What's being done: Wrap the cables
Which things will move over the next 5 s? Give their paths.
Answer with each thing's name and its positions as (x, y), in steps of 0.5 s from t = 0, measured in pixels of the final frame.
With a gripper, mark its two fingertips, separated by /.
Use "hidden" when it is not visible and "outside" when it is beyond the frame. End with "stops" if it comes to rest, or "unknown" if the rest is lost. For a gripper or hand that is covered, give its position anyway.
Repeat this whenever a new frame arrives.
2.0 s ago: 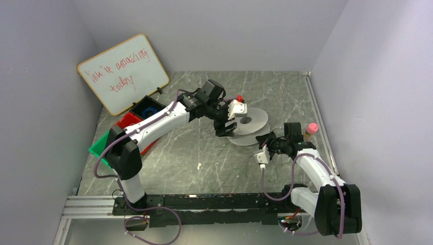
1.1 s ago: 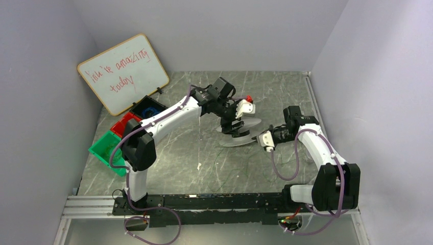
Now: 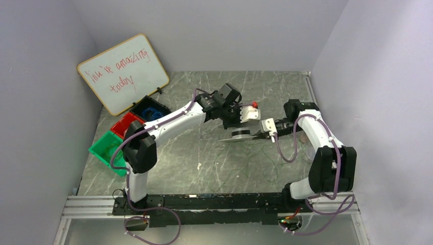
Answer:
translucent white spool: (242, 131) (244, 130) (229, 104) (220, 91) (219, 87) (219, 85) (214, 93) (215, 108) (217, 107) (213, 101) (206, 91)
thin green cable: (249, 160) (249, 158) (248, 153) (248, 151) (247, 150) (246, 150) (248, 146) (250, 142) (249, 145) stops
robot's left gripper: (239, 126)/(239, 126) (237, 122)/(237, 122) (220, 98)/(220, 98) (209, 85)/(209, 85) (207, 83)/(207, 83) (206, 81)/(206, 81) (199, 88)/(200, 88) (204, 102)/(204, 102) (207, 103)/(207, 104) (203, 104)/(203, 104) (197, 91)/(197, 91)
robot's right gripper: (252, 139)/(252, 139) (256, 131)/(254, 120) (254, 123)/(258, 107) (232, 127)/(238, 112) (224, 128)/(230, 116) (227, 125)/(227, 125) (240, 107)/(240, 107) (242, 90)/(242, 90) (221, 106)/(221, 106) (211, 121)/(211, 121) (208, 133)/(208, 133)

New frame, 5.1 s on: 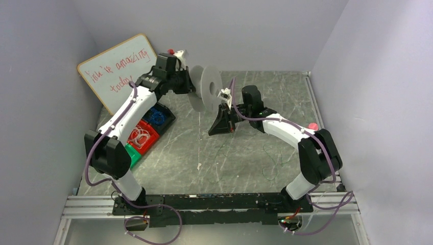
translucent white spool: (205, 89) (203, 85) (200, 92) (206, 105) (208, 108) (212, 100) (211, 93) (212, 81) (211, 82) (211, 87) (212, 91)
thin green cable: (248, 148) (248, 147) (248, 145) (249, 143) (250, 141) (249, 143) (248, 143) (246, 140) (246, 138) (248, 137) (250, 136)
robot's left gripper: (195, 89)/(195, 89) (186, 79)/(186, 79) (184, 90)/(184, 90) (191, 104)/(191, 104) (196, 106)/(196, 106) (200, 99)/(201, 99) (198, 94)/(198, 95) (197, 80)/(197, 80) (196, 83)/(196, 83) (193, 85)/(193, 85) (190, 88)/(190, 88)
robot's right gripper: (208, 134)/(208, 134) (214, 131)/(214, 131) (228, 117)/(228, 117) (235, 105)/(235, 105) (230, 107)/(230, 106) (217, 121)/(217, 121) (215, 124)/(215, 124) (215, 124)/(215, 124) (226, 111)/(226, 111) (230, 107)/(230, 107) (235, 104)/(235, 104)

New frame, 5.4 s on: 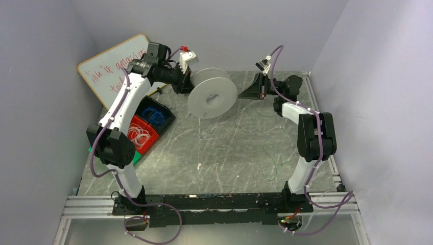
translucent white spool: (212, 93) (212, 93) (210, 93) (208, 92) (200, 76) (197, 63) (202, 60) (204, 58) (205, 56) (205, 62) (204, 80)
robot's left gripper: (195, 91)/(195, 91) (199, 89)/(199, 89) (199, 93)/(199, 93) (195, 95)/(195, 95) (190, 79)/(191, 79) (188, 72)/(188, 72) (190, 68)/(190, 68) (192, 66)/(192, 66) (193, 65)/(193, 65) (188, 66)/(188, 66) (186, 86)/(186, 86)
robot's right gripper: (238, 96)/(238, 96) (237, 88)/(237, 88) (229, 88)/(229, 88) (213, 102)/(213, 102) (210, 111)/(210, 111) (212, 111)/(212, 111) (218, 119)/(220, 111) (211, 122)/(211, 111) (207, 116)/(208, 112) (229, 95)/(229, 95) (246, 77)/(246, 77)

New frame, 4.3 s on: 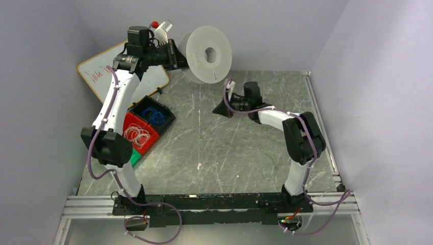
translucent white spool: (205, 55) (204, 73) (205, 88) (210, 88) (210, 84) (208, 77) (202, 70) (198, 63) (194, 67) (201, 84) (209, 92)
robot's left gripper: (192, 65)/(192, 65) (186, 76)/(186, 76) (187, 91)/(188, 92) (195, 94)/(195, 94) (198, 92)/(198, 92) (198, 86)/(198, 86) (190, 80)/(191, 80) (185, 73)/(186, 73) (174, 73)/(174, 73) (184, 88)/(184, 88) (189, 94)/(189, 94)
robot's right gripper: (213, 111)/(213, 111) (241, 81)/(241, 81) (248, 74)/(248, 74) (230, 74)/(230, 74) (208, 97)/(208, 97) (204, 107)/(204, 107) (206, 104)/(206, 104) (218, 99)/(218, 99) (235, 95)/(235, 95) (238, 89)/(238, 89) (237, 83)/(237, 83)

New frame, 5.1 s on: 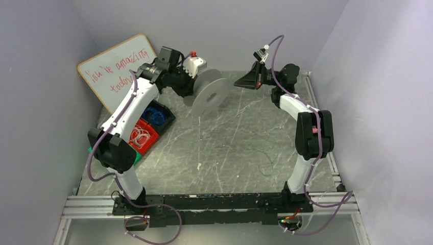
translucent white spool: (210, 93) (213, 91) (210, 86) (193, 64) (190, 54) (194, 68) (204, 85) (213, 90) (213, 86) (208, 83) (195, 68)
thin green cable: (248, 138) (247, 138) (244, 138) (230, 132) (222, 132) (224, 126) (232, 121) (234, 119) (228, 112) (221, 110) (215, 103)
robot's left gripper: (192, 93)/(192, 93) (201, 95)/(201, 95) (200, 93)/(200, 93) (185, 72)/(186, 72) (176, 63)/(177, 63) (177, 76)/(178, 76) (189, 91)/(189, 91) (198, 93)/(198, 93) (198, 92)/(199, 92) (200, 93)/(200, 93) (184, 78)/(184, 78)
robot's right gripper: (234, 84)/(234, 84) (219, 91)/(219, 91) (207, 101)/(207, 101) (203, 113)/(203, 113) (206, 113)/(206, 113) (224, 96)/(224, 96) (232, 88)/(232, 88) (229, 88)/(229, 88) (221, 86)/(221, 86) (206, 103)/(206, 103) (204, 109)/(204, 109)

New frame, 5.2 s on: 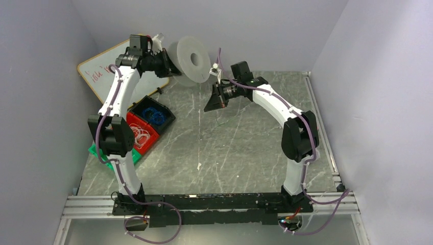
translucent white spool: (189, 60) (196, 69) (204, 79) (213, 82) (214, 82) (213, 81) (211, 77) (198, 71) (184, 60) (189, 63) (195, 72)
thin green cable: (212, 100) (219, 95) (226, 92) (230, 91) (228, 89) (221, 86) (212, 81) (200, 77) (190, 71) (193, 69) (197, 74)
robot's left gripper: (180, 73)/(180, 73) (182, 78)/(182, 78) (185, 88)/(185, 88) (191, 89)/(191, 89) (194, 93)/(194, 93) (194, 93)/(194, 93) (195, 92)/(195, 92) (186, 85)/(186, 85) (177, 78)/(177, 78) (179, 72)/(179, 72) (179, 87)/(179, 87)
robot's right gripper: (205, 110)/(205, 110) (223, 96)/(223, 96) (229, 94)/(229, 94) (234, 87)/(234, 87) (236, 83)/(236, 83) (225, 88)/(225, 88) (212, 92)/(212, 92) (204, 106)/(204, 106) (203, 108)/(203, 108) (216, 101)/(216, 101) (228, 94)/(228, 94)

